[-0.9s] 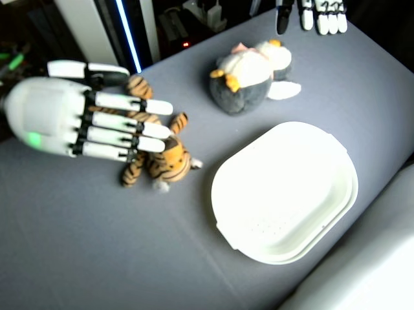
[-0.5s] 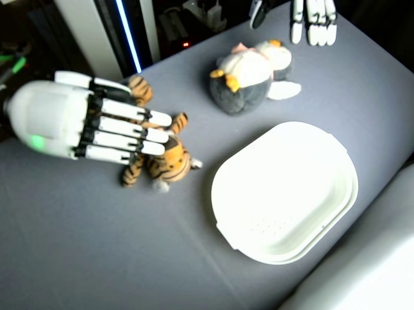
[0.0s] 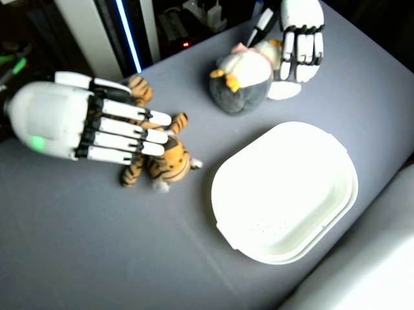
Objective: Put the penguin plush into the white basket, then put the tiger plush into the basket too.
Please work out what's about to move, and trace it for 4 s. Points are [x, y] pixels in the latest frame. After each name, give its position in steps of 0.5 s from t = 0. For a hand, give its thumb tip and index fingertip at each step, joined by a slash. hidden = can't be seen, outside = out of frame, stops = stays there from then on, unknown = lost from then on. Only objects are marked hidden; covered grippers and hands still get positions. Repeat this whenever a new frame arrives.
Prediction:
grey and white penguin plush: [251, 76] [256, 72] [293, 79] [315, 104] [323, 134] [318, 138] stops
orange striped tiger plush: [156, 138] [156, 138] [156, 138] [156, 138] [156, 138] [156, 138] [156, 138] [153, 143] [223, 157]
left robot hand: [133, 99]/[171, 120] [133, 101]/[170, 121] [134, 102]/[171, 124] [133, 104]/[171, 126] [131, 102]/[171, 118] [125, 93]/[171, 82] [123, 111]/[167, 110] [131, 121]/[156, 125] [196, 132]/[224, 125]
right robot hand: [248, 47]/[283, 79] [266, 44]/[283, 68] [300, 41]/[325, 65] [312, 60]/[363, 81] [306, 78]/[380, 92] [285, 46]/[335, 45] [266, 36]/[314, 39] [270, 38]/[313, 39] [267, 40]/[307, 41]

